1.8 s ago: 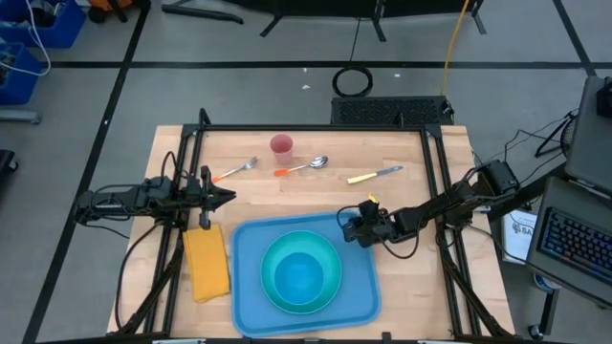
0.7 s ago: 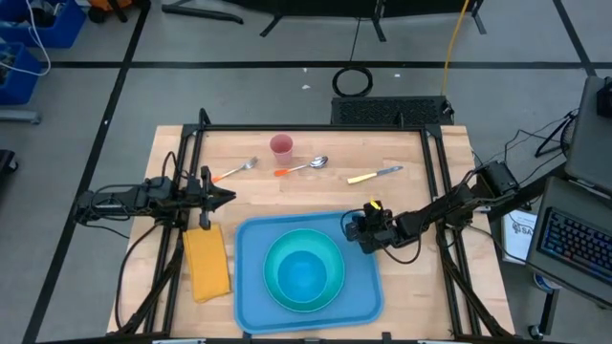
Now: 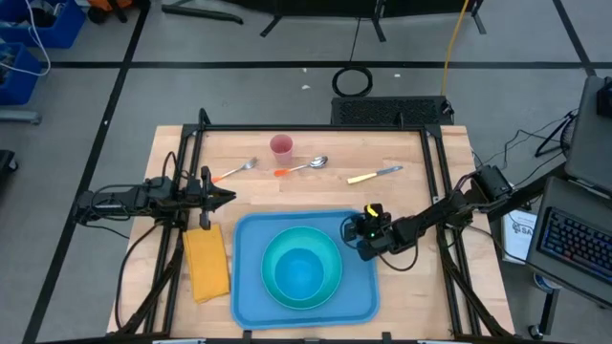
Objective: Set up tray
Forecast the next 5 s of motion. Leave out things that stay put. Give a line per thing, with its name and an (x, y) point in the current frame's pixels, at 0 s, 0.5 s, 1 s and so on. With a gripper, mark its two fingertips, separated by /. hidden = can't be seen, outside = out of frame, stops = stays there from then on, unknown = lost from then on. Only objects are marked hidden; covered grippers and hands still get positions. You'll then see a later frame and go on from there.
robot's right gripper: (361, 218)/(361, 218) (358, 216)/(358, 216) (359, 212)/(359, 212) (359, 215)/(359, 215) (348, 220)/(348, 220) (342, 209)/(342, 209) (345, 198)/(345, 198) (347, 200)/(347, 200) (349, 203)/(349, 203) (349, 206)/(349, 206) (331, 178)/(331, 178)

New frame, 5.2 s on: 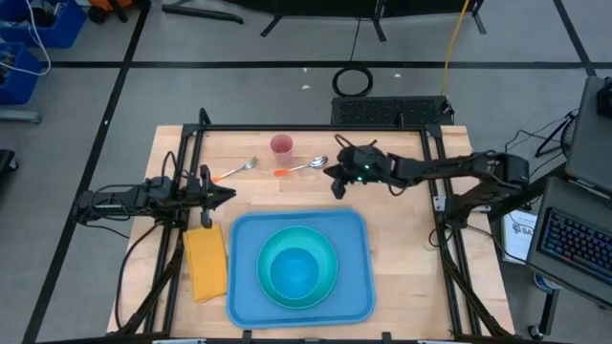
pink cup: (281, 149) (281, 149) (281, 149) (281, 149) (281, 149) (284, 149) (296, 152) hidden hidden (335, 214) hidden
robot's right gripper: (323, 170)/(323, 170) (296, 165)/(296, 162) (285, 158)/(286, 148) (285, 159)/(286, 149) (284, 158)/(285, 149) (284, 157)/(284, 153) (290, 153)/(290, 153) (303, 183)/(303, 183) (319, 218)/(319, 218) (334, 230)/(334, 230) (344, 232)/(344, 232)

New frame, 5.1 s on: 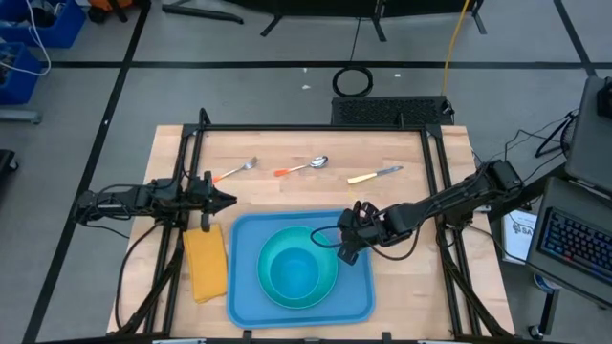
robot's left gripper: (237, 198)/(237, 201) (237, 198)/(237, 201) (237, 198)/(237, 201) (237, 198)/(237, 201) (237, 198)/(237, 201) (237, 198)/(237, 201) (237, 199)/(237, 201) (237, 199)/(237, 202) (234, 217)/(233, 219) (231, 219)/(231, 220) (231, 222)/(231, 222)
robot's right gripper: (343, 234)/(343, 233) (344, 234)/(344, 234) (345, 235)/(345, 235) (343, 240)/(344, 237) (341, 241)/(343, 234) (341, 241)/(343, 234) (340, 239)/(343, 232) (321, 221)/(324, 213) (309, 227)/(310, 218) (311, 223)/(311, 214) (312, 222)/(312, 213)

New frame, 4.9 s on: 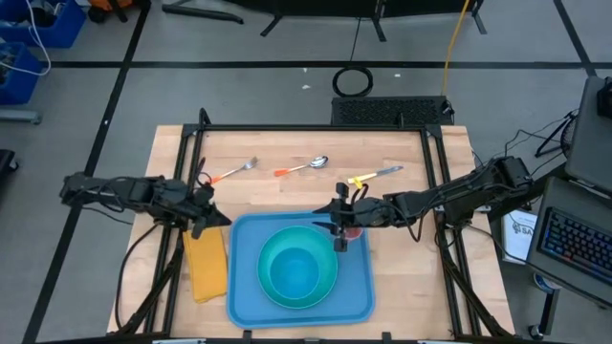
yellow napkin: (207, 263) (207, 263) (207, 263) (207, 263) (207, 263) (207, 263) (205, 266) (204, 269) (202, 279) (208, 285) (224, 272)
robot's left gripper: (232, 223)/(232, 223) (215, 217)/(215, 217) (210, 233)/(210, 234) (212, 233)/(213, 238) (212, 224)/(216, 236) (214, 226)/(217, 238) (219, 232)/(220, 236) (217, 240)/(217, 241) (215, 255)/(214, 255) (220, 267)/(220, 267) (240, 245)/(240, 246)

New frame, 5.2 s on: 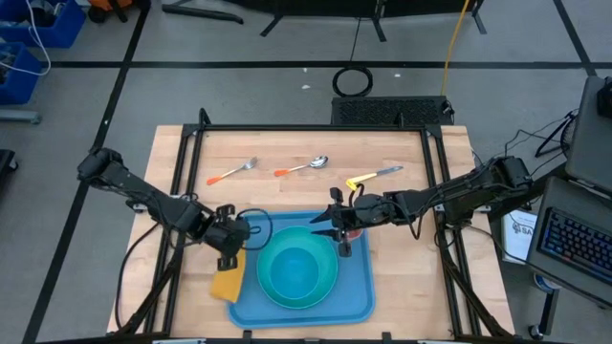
yellow napkin: (230, 266) (235, 259) (237, 257) (240, 256) (241, 256) (243, 255) (243, 255) (243, 256) (245, 260) (246, 263) (247, 267)
robot's left gripper: (244, 241)/(244, 241) (250, 233)/(250, 234) (256, 234)/(257, 236) (261, 229)/(261, 231) (260, 228)/(261, 235) (252, 231)/(254, 238) (246, 262)/(246, 268) (252, 269)/(252, 269) (258, 276)/(258, 276) (259, 280)/(259, 281) (259, 289)/(259, 289)

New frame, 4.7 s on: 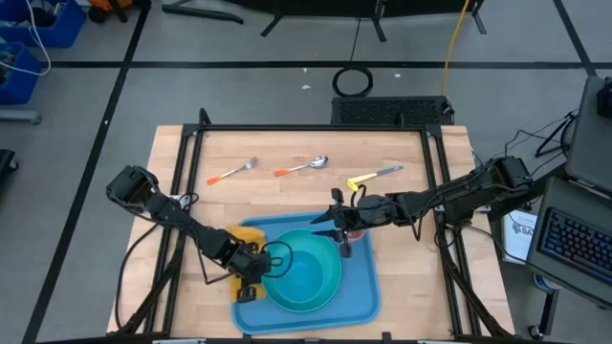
green plate: (302, 270) (302, 270) (303, 270) (305, 270) (306, 270) (307, 270) (309, 271) (314, 272) stops
blue bowl: (299, 276) (299, 276) (301, 275) (303, 275) (305, 275) (306, 275) (308, 276) (313, 278) stops
yellow napkin: (247, 265) (248, 269) (248, 269) (249, 267) (250, 266) (251, 266) (253, 268) (257, 271) stops
robot's left gripper: (259, 284)/(259, 284) (263, 289)/(263, 290) (261, 288)/(261, 289) (264, 282)/(263, 282) (268, 281)/(268, 282) (259, 269)/(259, 271) (259, 272)/(259, 272) (264, 277)/(264, 277) (267, 276)/(267, 277) stops

